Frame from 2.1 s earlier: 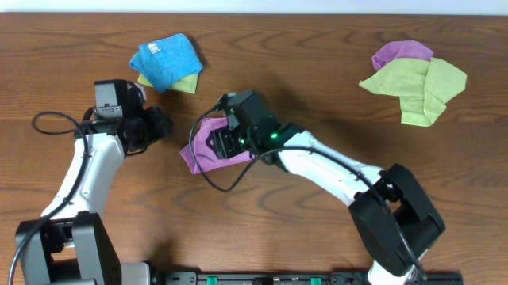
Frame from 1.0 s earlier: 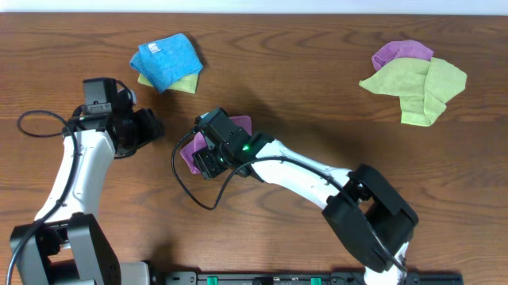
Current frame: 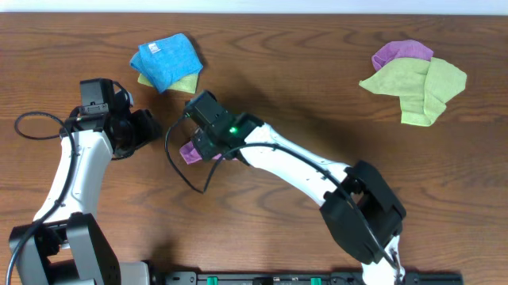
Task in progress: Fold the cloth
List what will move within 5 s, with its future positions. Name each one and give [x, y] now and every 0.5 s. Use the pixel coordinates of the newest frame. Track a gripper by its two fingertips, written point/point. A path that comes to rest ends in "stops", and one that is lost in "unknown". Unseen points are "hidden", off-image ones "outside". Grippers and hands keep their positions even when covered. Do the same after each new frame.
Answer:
purple cloth: [221, 140] [241, 138] [292, 138] [306, 141] [306, 141] [305, 143] [300, 143] [284, 135] [268, 126] [269, 114] [283, 103]
robot's left gripper: [145, 137]/[163, 126] [148, 132]/[165, 121] [152, 124]/[168, 114] [152, 124]/[170, 114] [153, 126]/[179, 110] [154, 126]/[180, 110] [153, 121]/[179, 106] [152, 115]/[177, 100] [152, 115]/[177, 99] stops
robot's right gripper: [206, 136]/[206, 136] [263, 103]/[263, 103] [336, 107]/[352, 108] [330, 99]/[355, 102] [343, 108]/[366, 115] [327, 122]/[341, 126] [318, 142]/[318, 142] [293, 168]/[293, 168] [255, 110]/[255, 110] [272, 53]/[272, 53] [316, 32]/[333, 30]

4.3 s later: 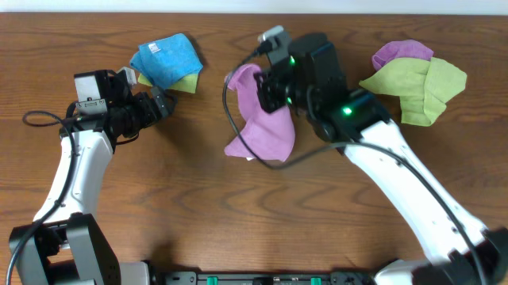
purple cloth: [264, 118] [277, 107] [291, 96] [302, 88] [302, 88] [302, 88] [302, 88] [296, 101] [288, 116] [283, 129] [283, 129]
robot's left gripper: [152, 113]/[177, 98] [151, 112]/[176, 97] [151, 111]/[176, 96] [152, 111]/[177, 96] [155, 111]/[179, 96] [157, 111]/[180, 95] [157, 111]/[180, 95] [157, 110]/[180, 94] [156, 108]/[179, 93] [156, 109]/[179, 93] [164, 118]/[190, 101]
robot's right gripper: [256, 71]/[256, 71] [309, 39]/[309, 39] [322, 64]/[348, 60] [347, 64]/[370, 70] [342, 69]/[362, 74] [342, 76]/[358, 80] [344, 81]/[348, 82] [326, 103]/[326, 103] [327, 93]/[348, 98] [324, 128]/[347, 134] [326, 140]/[348, 147]

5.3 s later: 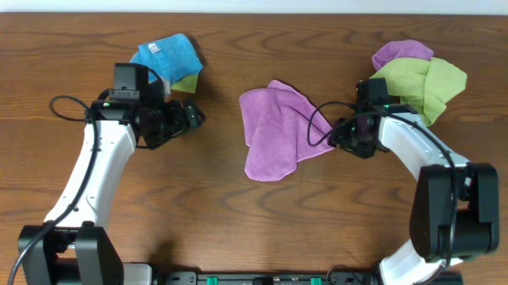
purple cloth: [283, 129] [295, 128] [309, 127] [315, 128] [306, 126] [259, 156] [237, 161] stops
robot's left gripper: [178, 132]/[207, 117] [185, 135]/[214, 120] [197, 136]/[224, 120] [228, 144]/[254, 131] [218, 135]/[243, 120] [141, 113]/[153, 86] [121, 113]/[129, 86] [130, 140]/[144, 116] [155, 180]/[174, 162] [167, 194]/[186, 178] [188, 183]/[209, 170]
robot's right gripper: [329, 141]/[346, 148] [332, 137]/[332, 137] [358, 96]/[358, 96] [359, 100]/[359, 100] [327, 82]/[327, 82] [213, 137]/[213, 137] [188, 167]/[198, 159] [234, 151]/[248, 148] [272, 179]/[290, 174] [286, 204]/[304, 202] [283, 199]/[303, 199]

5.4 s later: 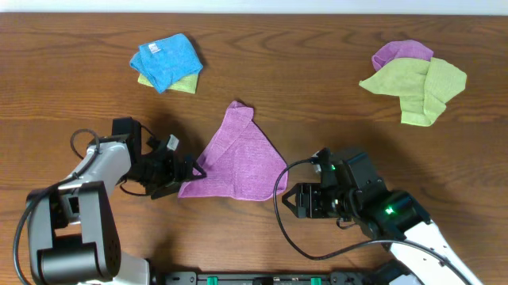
purple cloth: [237, 160] [237, 160] [237, 160] [237, 160] [237, 160] [237, 160] [237, 160] [237, 162] [238, 162] [239, 162] [246, 144]
robot's left gripper: [183, 187]/[206, 175] [174, 187]/[194, 180] [171, 188]/[189, 183] [173, 189]/[193, 185] [182, 193]/[203, 193] [192, 185]/[196, 185] [195, 188]/[195, 188] [196, 192]/[196, 192] [197, 193]/[197, 193] [197, 193]/[197, 193] [198, 156]/[199, 156]
robot's right gripper: [283, 199]/[304, 199] [283, 198]/[306, 198] [284, 197]/[307, 197] [284, 196]/[308, 196] [284, 195]/[308, 195] [284, 195]/[308, 195] [277, 190]/[299, 191] [269, 186]/[286, 191] [264, 182]/[281, 187] [276, 199]/[276, 199] [287, 153]/[287, 153]

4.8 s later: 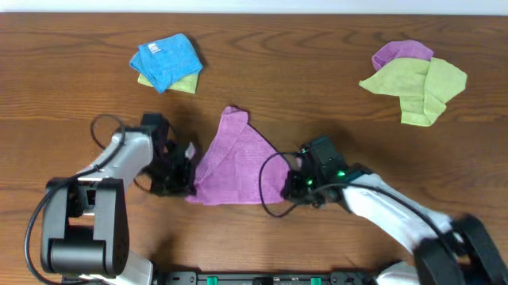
purple cloth: [239, 165] [256, 112] [260, 74] [264, 53] [265, 67] [266, 94] [266, 121] [265, 141] [267, 145] [267, 137] [267, 127]
robot's left gripper: [198, 192]/[199, 192] [197, 99]/[198, 99] [197, 51]/[198, 51] [208, 36]/[208, 36] [206, 83]/[207, 83] [205, 115]/[205, 115] [208, 154]/[209, 154] [213, 180]/[213, 179] [215, 182]/[215, 182] [221, 161]/[222, 161] [223, 134]/[223, 133]
robot's right gripper: [282, 193]/[282, 193] [302, 110]/[302, 110] [317, 67]/[317, 67] [324, 26]/[324, 26] [327, 74]/[327, 74] [326, 109]/[326, 109] [326, 146]/[326, 146] [321, 180]/[321, 180] [322, 183]/[322, 183] [321, 155]/[321, 155] [323, 137]/[323, 137]

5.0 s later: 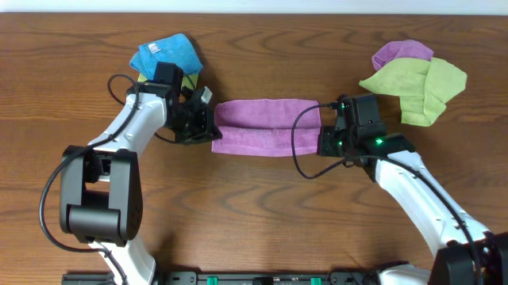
purple cloth: [267, 127] [267, 122] [267, 118] stops
robot's left gripper: [223, 134]/[223, 133] [221, 108]/[222, 108] [217, 98]/[218, 98] [219, 105]/[219, 105] [216, 104]/[220, 102] [200, 102]/[218, 95] [224, 88]/[224, 88] [236, 115]/[236, 115] [231, 112]/[232, 112] stops
robot's right gripper: [323, 137]/[323, 137] [320, 127]/[320, 127] [318, 110]/[318, 110] [321, 112]/[321, 112] [320, 107]/[329, 108] [319, 105]/[338, 108] [324, 92]/[343, 105] [316, 124]/[330, 141] [309, 133]/[323, 150] [297, 119]/[309, 134] [306, 120]/[306, 120]

